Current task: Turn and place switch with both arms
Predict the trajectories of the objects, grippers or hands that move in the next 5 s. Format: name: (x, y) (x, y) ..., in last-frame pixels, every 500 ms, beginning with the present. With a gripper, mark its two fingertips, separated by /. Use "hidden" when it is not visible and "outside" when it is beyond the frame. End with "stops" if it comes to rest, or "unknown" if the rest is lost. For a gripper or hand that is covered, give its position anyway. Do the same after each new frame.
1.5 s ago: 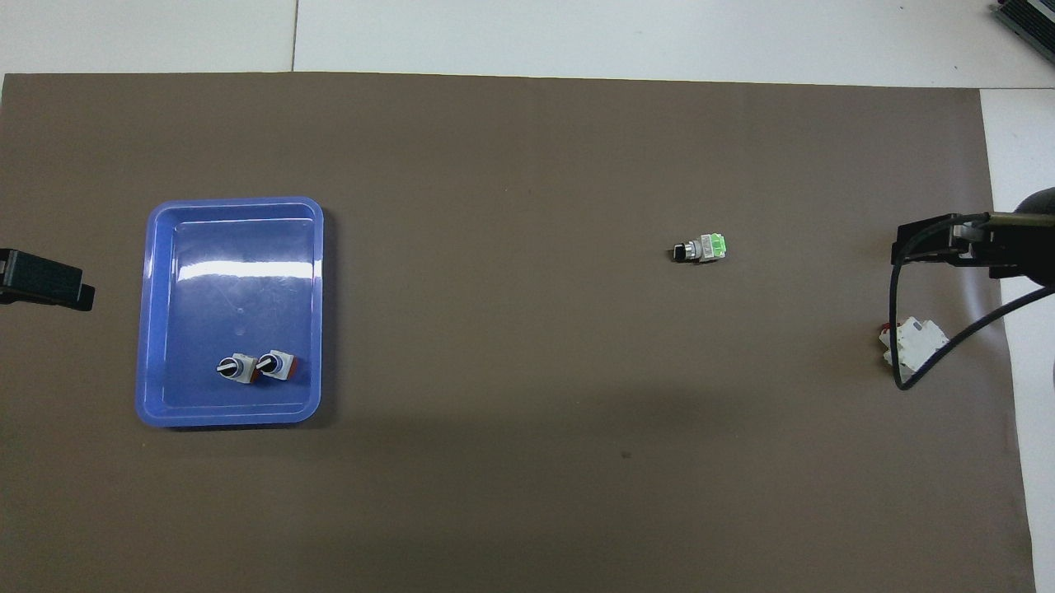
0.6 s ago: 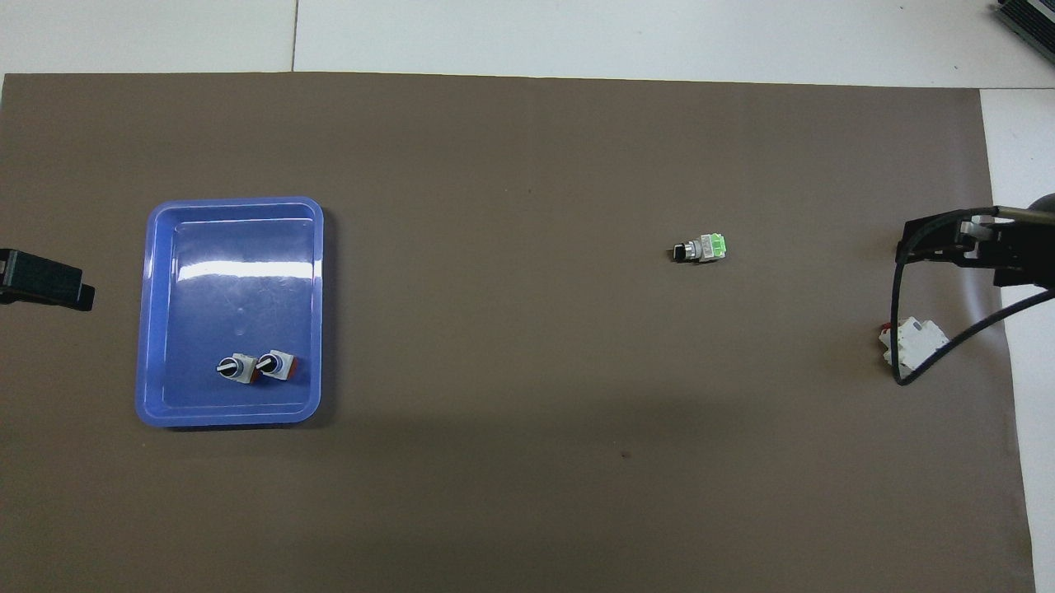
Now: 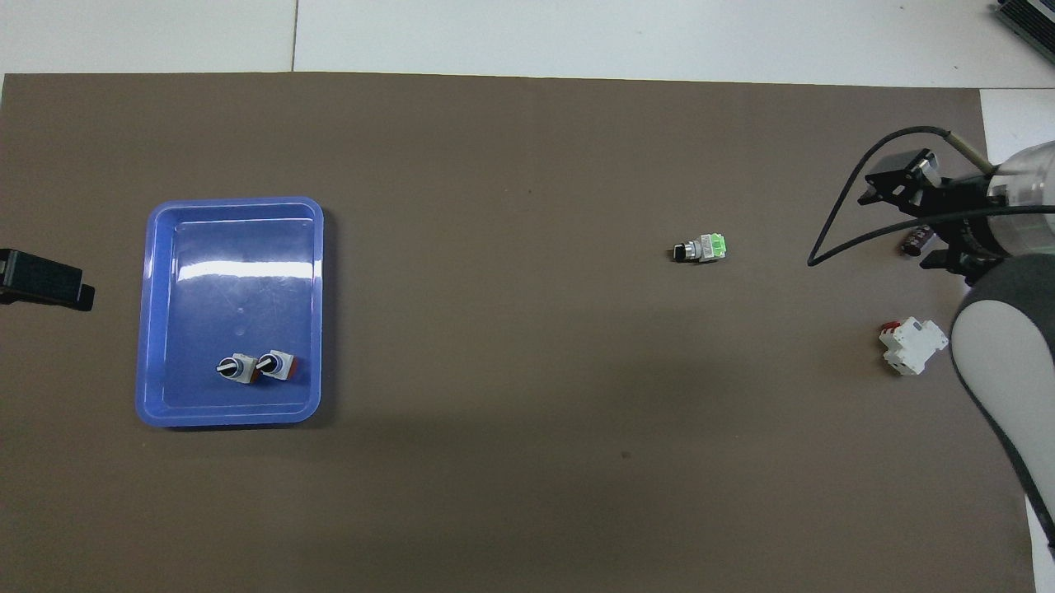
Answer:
green and white rotary switch: (701, 249) (701, 249) (701, 249) (701, 249) (697, 239) (700, 215) (633, 180) (548, 189) (437, 227) (378, 253) (365, 262)
robot's left gripper: (80, 297)/outside (80, 297)/outside (80, 297)/outside (80, 298)/outside (80, 298)/outside (80, 298)/outside (80, 298)/outside (92, 310)/outside (144, 280)/(67, 271) (211, 271)/(180, 262) (263, 279)/(248, 266)
robot's right gripper: (928, 255)/(869, 197) (808, 226)/(779, 165) (739, 241)/(730, 182) (715, 260)/(707, 204) (707, 257)/(700, 215) (702, 228)/(702, 203) (634, 195)/(632, 163) (549, 204)/(546, 165) (419, 237)/(413, 195) (385, 264)/(376, 222) (372, 276)/(362, 234)

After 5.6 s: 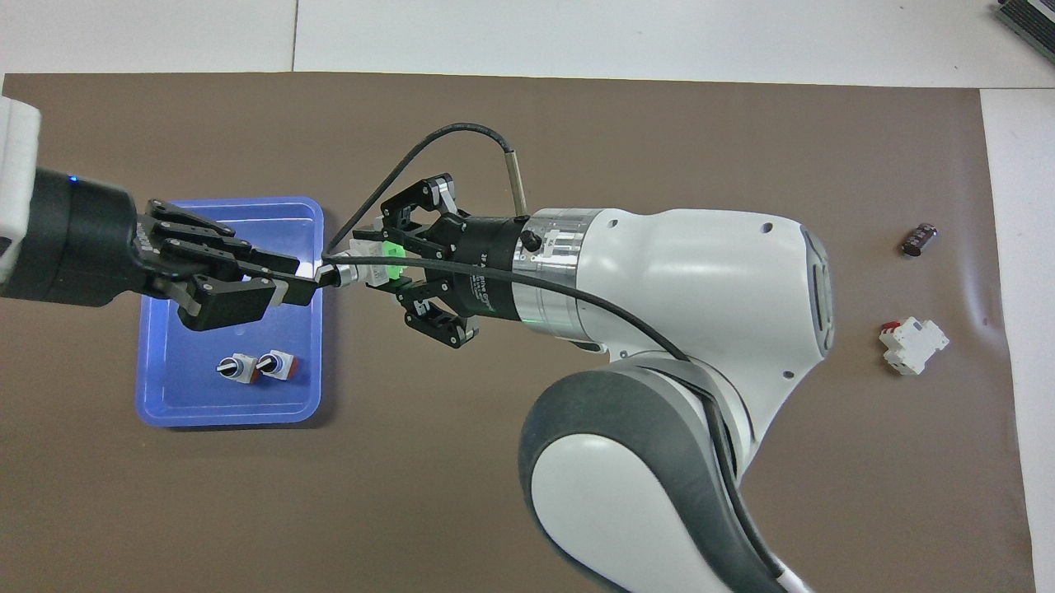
robot's left gripper: (309, 290)/(293, 270) (331, 281)/(314, 261) (324, 277)/(319, 272) (325, 276)/(319, 273) (326, 272)/(320, 275) (326, 272)/(321, 278) (328, 270)/(324, 279) (327, 268)/(325, 279) (325, 267)/(324, 279) (323, 269)/(322, 281) (318, 274)/(317, 286)

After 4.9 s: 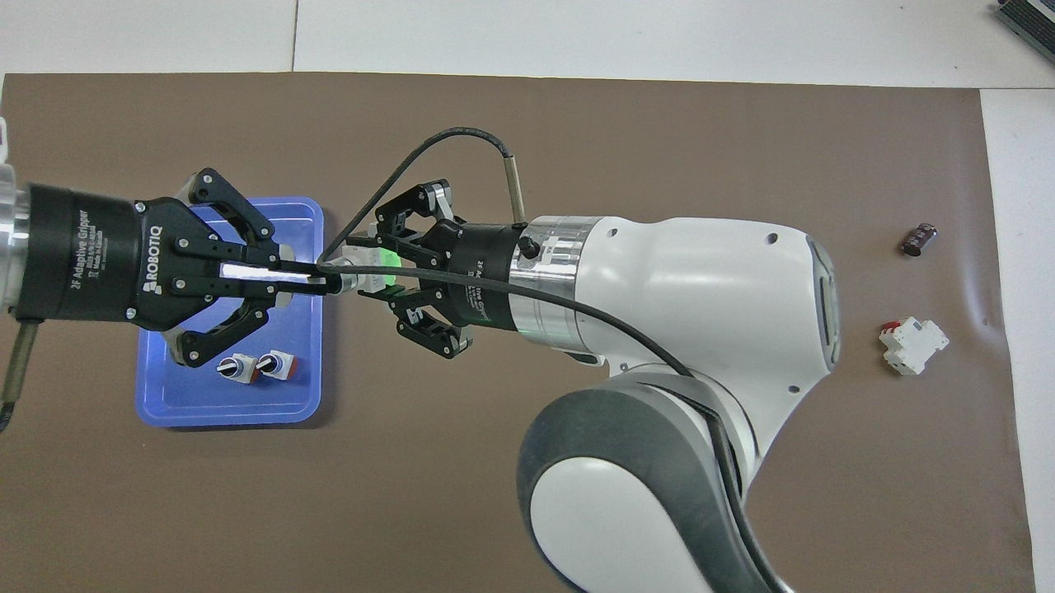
green and white rotary switch: (358, 272) (352, 276) (327, 280) (304, 314) (238, 345) (220, 339) (210, 310) (201, 340) (206, 351) (208, 338) (208, 338)
robot's left gripper: (319, 273)/(318, 285) (317, 276)/(316, 288) (292, 276)/(290, 287) (264, 312)/(260, 321) (198, 344)/(192, 349) (188, 333)/(181, 335) (185, 302)/(177, 302) (177, 330)/(170, 330) (181, 342)/(174, 342) (196, 318)/(152, 316) (190, 283)/(122, 273)
robot's right gripper: (365, 283)/(356, 240) (364, 287)/(355, 244) (371, 295)/(359, 239) (449, 267)/(433, 168) (640, 233)/(595, 166) (840, 246)/(763, 212) (986, 268)/(898, 244) (995, 275)/(902, 263) (991, 279)/(898, 267) stops

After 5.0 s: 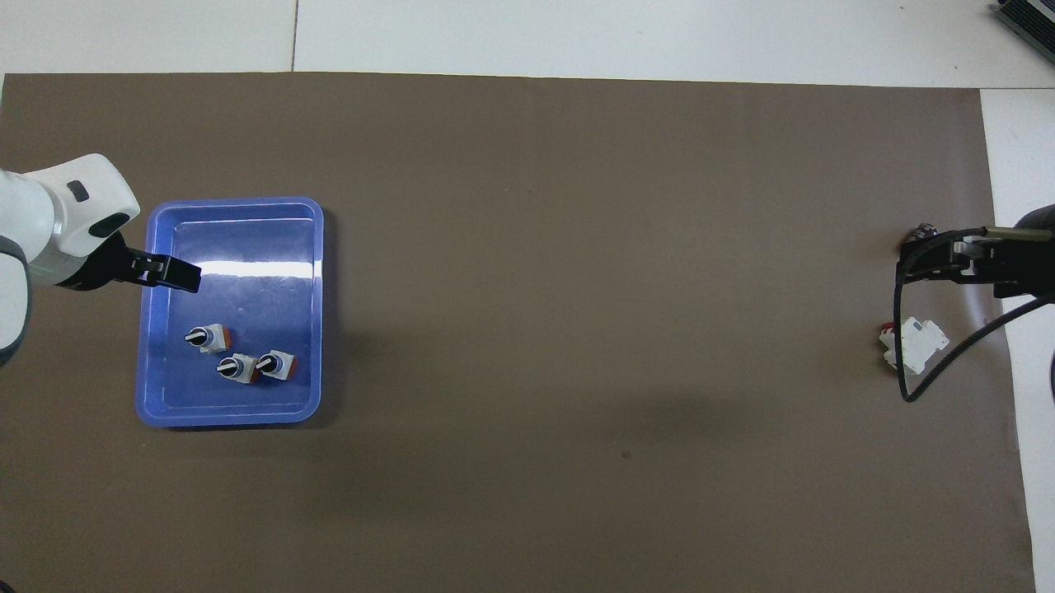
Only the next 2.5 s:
robot's left gripper: (191, 281)/(122, 271) (180, 259)/(98, 241) (138, 233)/(42, 212) (136, 251)/(41, 230) (125, 283)/(28, 263) (106, 300)/(9, 283)

